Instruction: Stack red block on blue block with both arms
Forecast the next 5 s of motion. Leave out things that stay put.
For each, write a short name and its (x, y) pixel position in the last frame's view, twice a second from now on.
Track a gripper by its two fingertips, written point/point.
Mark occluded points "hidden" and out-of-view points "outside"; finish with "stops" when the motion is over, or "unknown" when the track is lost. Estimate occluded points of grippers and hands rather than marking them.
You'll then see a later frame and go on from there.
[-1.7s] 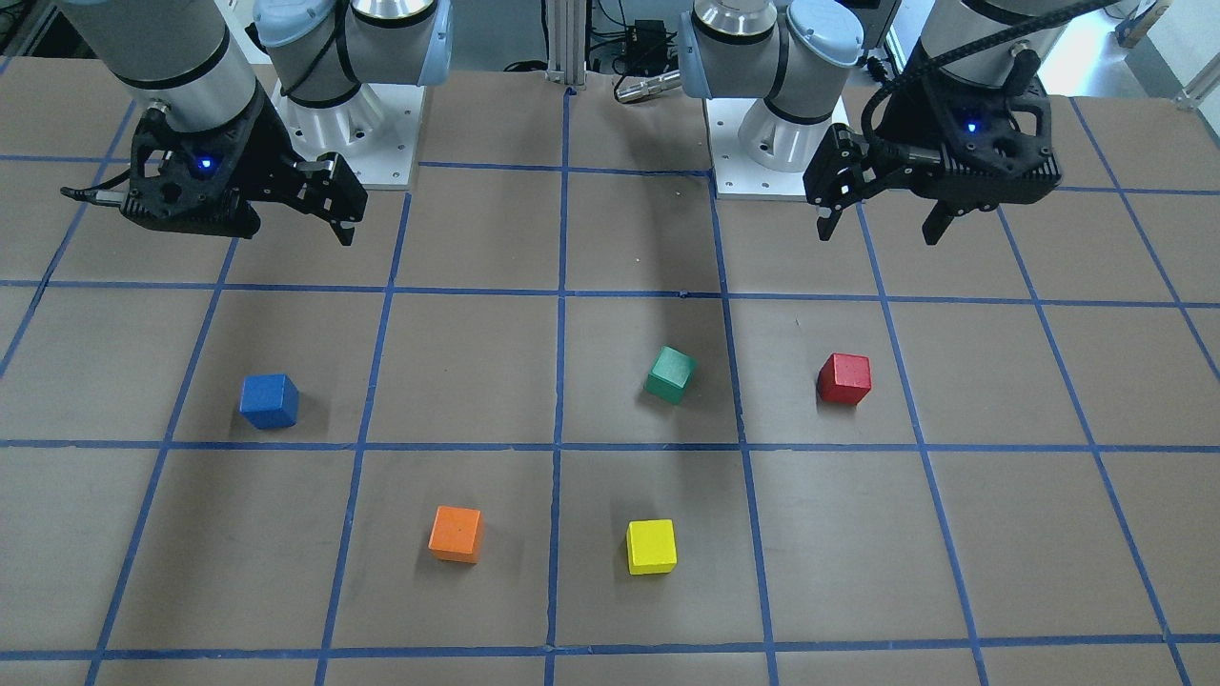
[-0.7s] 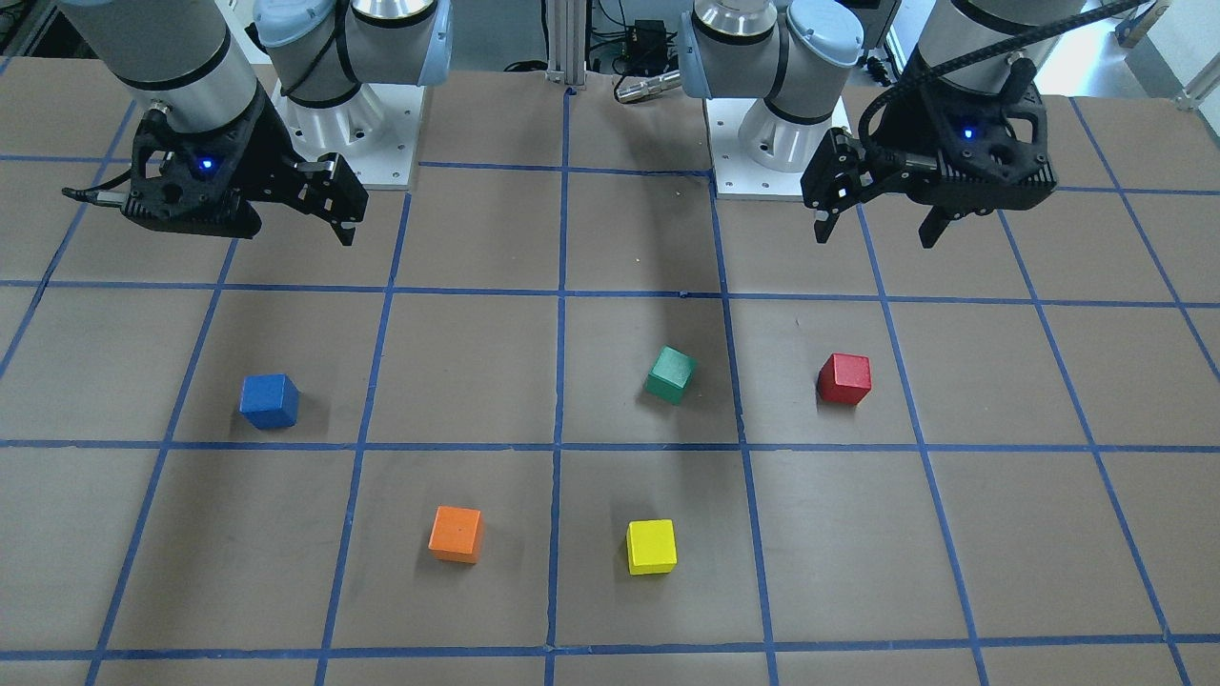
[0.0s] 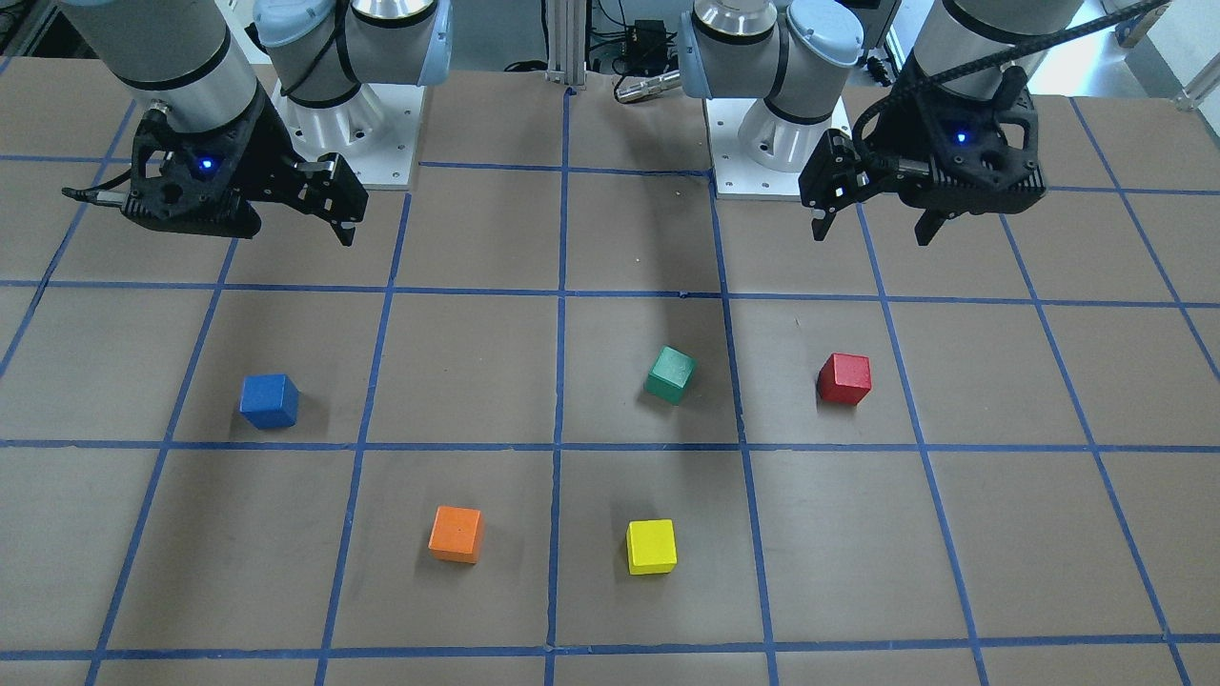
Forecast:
red block: (844, 379) (844, 379) (844, 379) (837, 380) (823, 380) (809, 381) (754, 375) (646, 359) (537, 344) (521, 348) (514, 354)
robot's left gripper: (914, 243)/(821, 238) (913, 293)/(833, 289) (900, 351)/(831, 345) (880, 367)/(817, 359) (871, 381)/(812, 372) (859, 391)/(822, 385) (766, 380)/(725, 376) (613, 348)/(572, 347) (549, 344)/(510, 345) (556, 349)/(490, 350) (647, 347)/(573, 348)

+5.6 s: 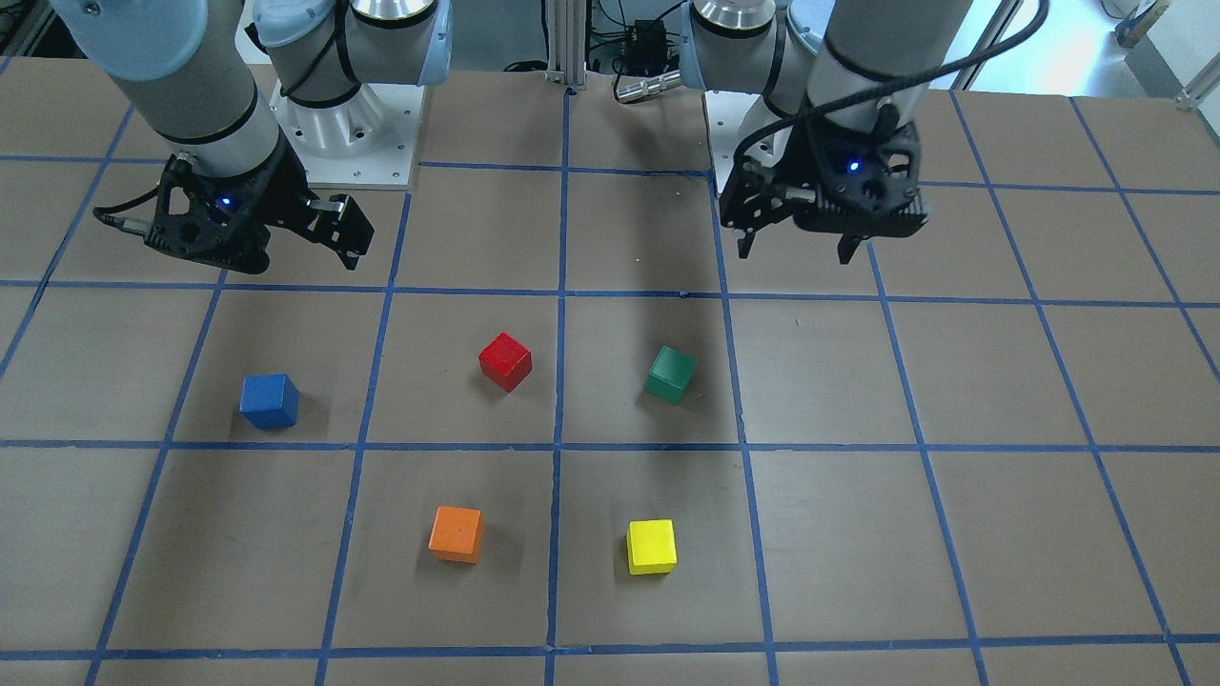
red block: (505, 360) (505, 360) (505, 360) (505, 361) (504, 362) (504, 363) (503, 365) (502, 368) (502, 371) (435, 375) (332, 380)
robot's left gripper: (831, 262)/(741, 257) (885, 239)/(787, 231) stops
robot's right gripper: (352, 261)/(271, 244) (418, 315)/(346, 291) (481, 351)/(415, 329) (505, 369)/(444, 346) (515, 372)/(456, 350) (520, 373)/(463, 350) (527, 369)/(473, 346) (531, 358)/(489, 341) (531, 360)/(499, 347) (481, 367)/(440, 357) (352, 371)/(306, 368)

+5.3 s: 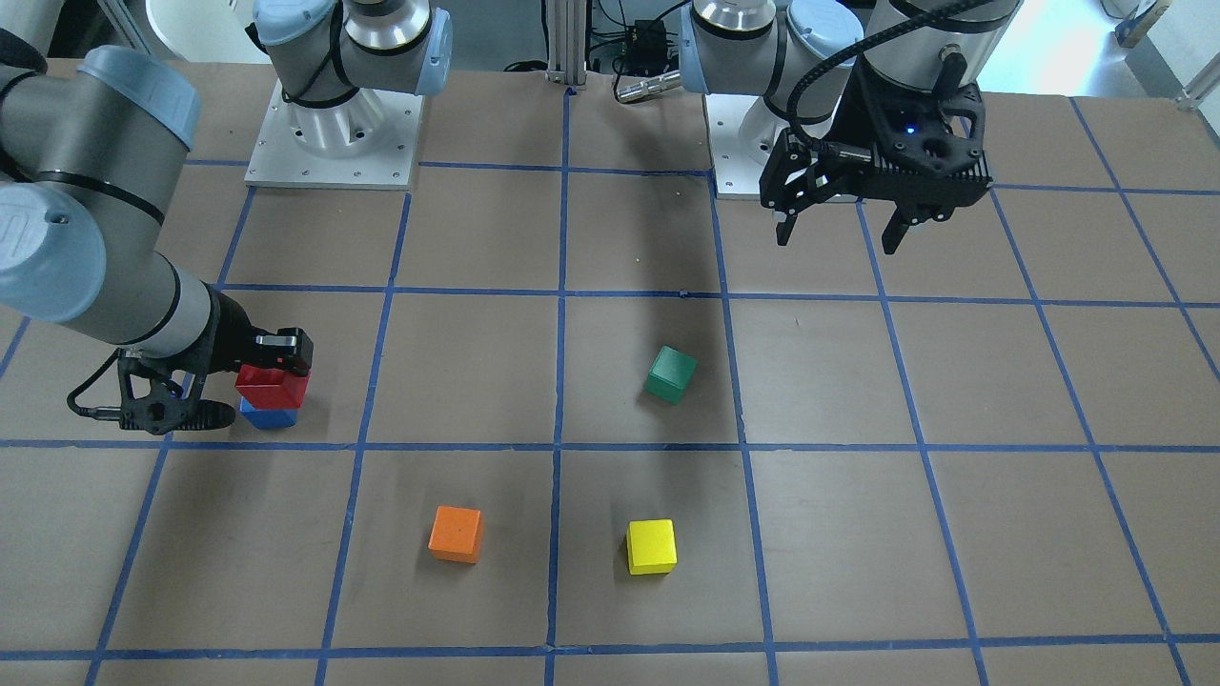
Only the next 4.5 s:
robot's right gripper: (305, 365)/(260, 366) (276, 355)/(232, 358) (276, 357)/(234, 360) (276, 362)/(234, 365) (278, 369)/(235, 372) (281, 369)/(232, 372) (283, 365)/(209, 369) (247, 323)/(162, 326) (295, 242)/(202, 235) (352, 221)/(260, 213)

